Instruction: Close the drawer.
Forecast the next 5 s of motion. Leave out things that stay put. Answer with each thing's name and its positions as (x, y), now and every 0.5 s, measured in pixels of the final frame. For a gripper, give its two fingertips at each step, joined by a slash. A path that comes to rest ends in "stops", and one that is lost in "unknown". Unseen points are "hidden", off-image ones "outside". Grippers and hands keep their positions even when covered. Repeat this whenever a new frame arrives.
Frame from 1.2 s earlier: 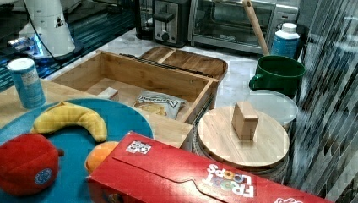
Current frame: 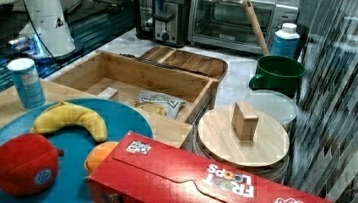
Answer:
wooden drawer: (138, 93) (138, 93) (138, 93) (138, 93) (138, 93) (136, 95) (129, 101) (123, 107) hidden hidden hidden
gray chip bag: (159, 105) (159, 105) (159, 105) (159, 105) (159, 105) (157, 107) (152, 113) (146, 119) hidden hidden hidden
black robot gripper: outside outside outside (181, 53)/(183, 53) (162, 64)/(165, 64) (159, 65)/(162, 66) (153, 71)/(156, 72) (145, 80)/(148, 81) (131, 99)/(136, 100) (125, 106)/(130, 107) (124, 106)/(129, 107)

